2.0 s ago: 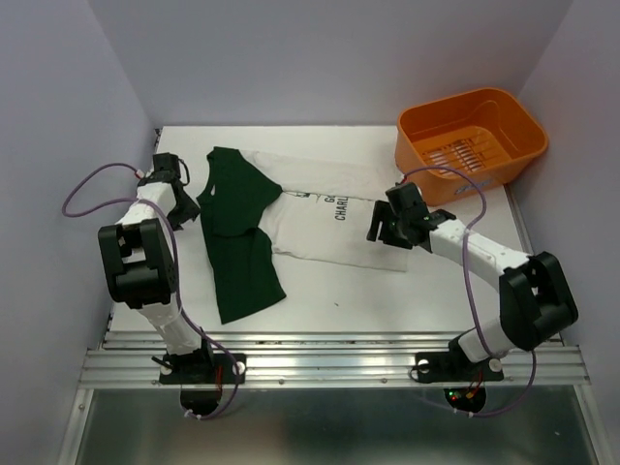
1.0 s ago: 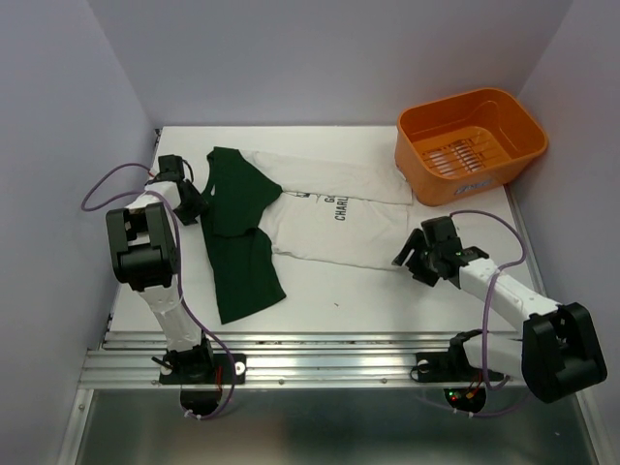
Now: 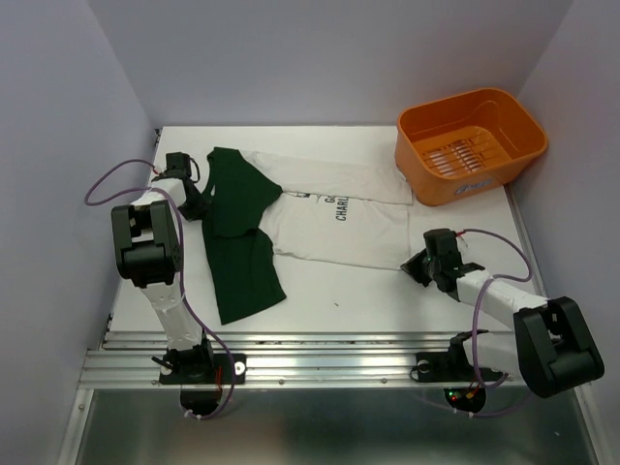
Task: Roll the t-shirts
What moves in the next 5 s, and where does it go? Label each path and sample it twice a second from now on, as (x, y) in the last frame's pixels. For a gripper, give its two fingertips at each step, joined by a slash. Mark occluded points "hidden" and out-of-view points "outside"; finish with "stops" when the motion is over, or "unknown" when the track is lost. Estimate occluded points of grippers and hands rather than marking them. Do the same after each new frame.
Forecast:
orange plastic basket: (469, 145) (469, 145) (469, 145) (469, 145) (469, 145) (469, 145) (470, 140) (471, 136) stops
robot's left gripper: (201, 217)/(201, 217) (196, 223)/(196, 223) (194, 224)/(194, 224) (190, 218)/(190, 218) (183, 204)/(188, 201) (234, 178)/(238, 177) (231, 193)/(235, 191) (231, 193)/(235, 191) (231, 194)/(234, 193) (230, 196)/(233, 195) (228, 202)/(231, 201)
robot's right gripper: (403, 266)/(403, 266) (408, 266)/(408, 266) (410, 267)/(410, 267) (410, 265)/(410, 265) (411, 260)/(419, 266) (406, 219)/(416, 224) (424, 207)/(433, 211) (417, 175)/(426, 178) (406, 162)/(415, 165) (409, 173)/(419, 176) (406, 203)/(416, 207)

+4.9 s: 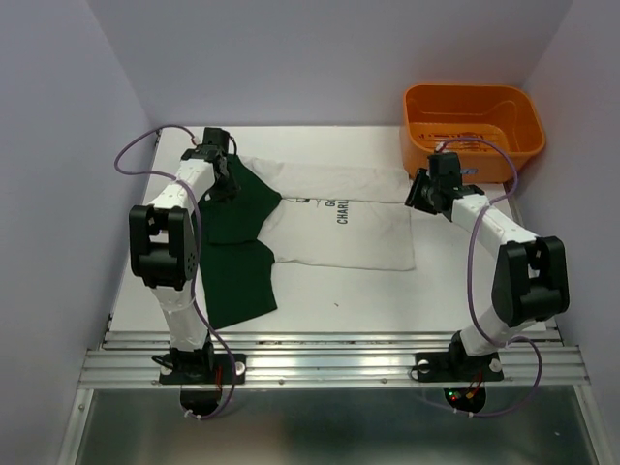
green and white t-shirt: (294, 225) (294, 225) (294, 226) (294, 230) (294, 233) (304, 223) (306, 221) (306, 221) (306, 221) (308, 221) (313, 219)
robot's left gripper: (227, 200)/(231, 199) (230, 188)/(234, 186) (228, 192)/(232, 190) (227, 200)/(231, 199) (233, 199)/(236, 198) (249, 182)/(252, 180) (214, 183)/(219, 180) (188, 266)/(206, 252) (196, 285)/(211, 270) (206, 277)/(206, 277) (221, 258)/(221, 258)
robot's right gripper: (407, 201)/(417, 204) (389, 192)/(399, 195) (377, 190)/(386, 192) (382, 210)/(391, 213) (396, 225)/(405, 228) (399, 218)/(409, 222) (401, 212)/(418, 219) (394, 224)/(411, 231) (391, 224)/(409, 231) (394, 222)/(413, 229) (376, 258)/(396, 261)

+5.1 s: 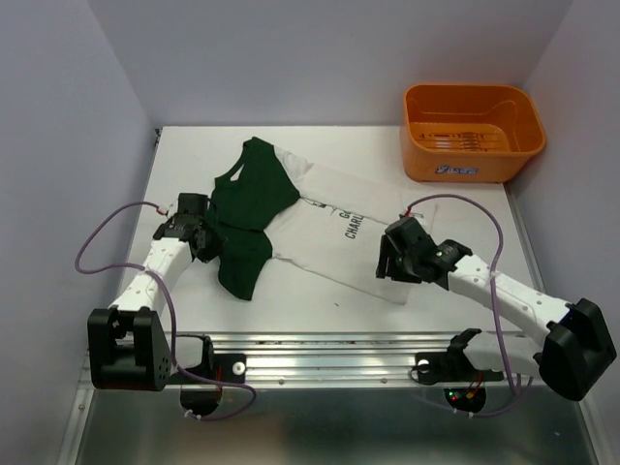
robot's left gripper: (220, 251)/(220, 251) (218, 248)/(218, 248) (218, 247)/(218, 247) (219, 246)/(219, 246) (216, 243)/(216, 243) (213, 254)/(213, 254) (211, 262)/(211, 262) (214, 221)/(214, 221) (218, 197)/(218, 197) (223, 178)/(223, 178) (238, 173)/(238, 173)
robot's right gripper: (377, 271)/(397, 274) (389, 303)/(400, 312) (388, 292)/(397, 304) (395, 295)/(395, 295) (393, 285)/(393, 285) (399, 287)/(399, 287) (407, 290)/(407, 290) (413, 274)/(413, 274) (411, 260)/(411, 260) (421, 254)/(421, 254) (421, 252)/(421, 252)

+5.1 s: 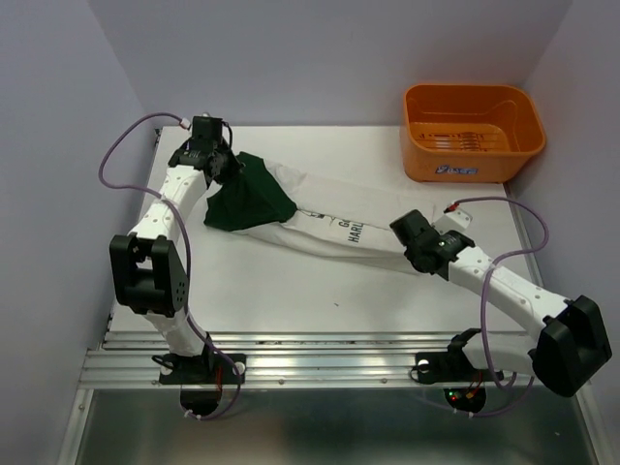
green and white t-shirt: (319, 211) (320, 212) (321, 212) (322, 212) (322, 212) (322, 212) (322, 212) (322, 212) (321, 213) (320, 221) (320, 241)
robot's left gripper: (238, 172)/(238, 172) (244, 171)/(244, 171) (250, 166)/(250, 166) (251, 166)/(251, 166) (240, 168)/(261, 157) (209, 177)/(223, 168) (209, 229)/(227, 214) (216, 228)/(225, 219) (221, 222)/(221, 222) (218, 237)/(218, 237) (209, 256)/(209, 256)
robot's right gripper: (421, 252)/(421, 252) (423, 250)/(423, 250) (424, 248)/(424, 248) (424, 245)/(424, 245) (418, 228)/(432, 237) (404, 252)/(418, 260) (388, 251)/(403, 260) (399, 267)/(412, 282) (412, 263)/(412, 263) (418, 270)/(418, 270) (425, 291)/(425, 291)

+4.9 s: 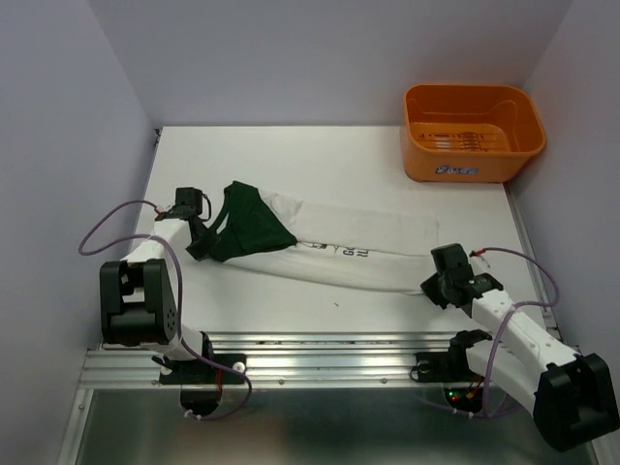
robot's left gripper: (210, 254)/(210, 254) (200, 265)/(213, 255) (210, 223)/(228, 212) (227, 237)/(243, 229) (236, 238)/(244, 234) (247, 231)/(247, 231) (263, 211)/(263, 211) (277, 193)/(291, 186) (279, 183)/(292, 176) (243, 227)/(267, 213) (260, 229)/(281, 216)
robot's right gripper: (425, 290)/(425, 290) (422, 284)/(437, 302) (423, 262)/(440, 280) (420, 257)/(438, 274) stops

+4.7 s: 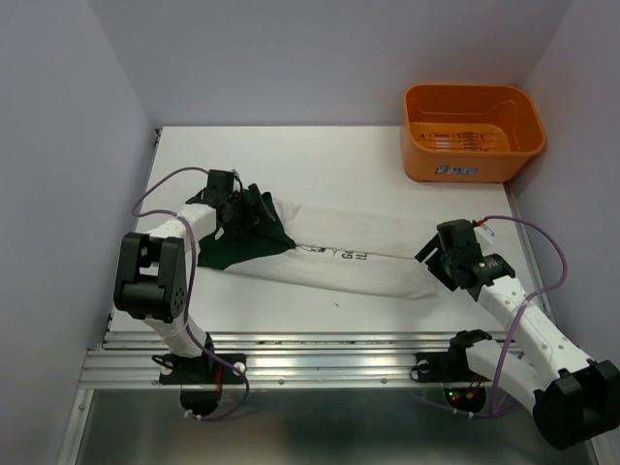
green and white t-shirt: (319, 246) (319, 246) (319, 246) (319, 246) (319, 246) (318, 241) (318, 238) (322, 239) (322, 239) (321, 230) (320, 223)
robot's left gripper: (250, 232)/(273, 219) (281, 213)/(302, 202) (287, 190)/(309, 180) (249, 208)/(273, 196) (235, 249)/(259, 235) (238, 227)/(261, 214) (264, 177)/(285, 168) (258, 165)/(282, 158) (256, 209)/(279, 200) (268, 193)/(290, 184) (285, 173)/(306, 168)
robot's right gripper: (420, 256)/(438, 273) (422, 255)/(440, 273) (422, 256)/(441, 273) (399, 256)/(418, 268) (390, 233)/(407, 240) (387, 241)/(403, 250) (348, 286)/(365, 293) (356, 264)/(377, 269) (353, 251)/(374, 255) (351, 262)/(371, 267) (341, 267)/(363, 273)

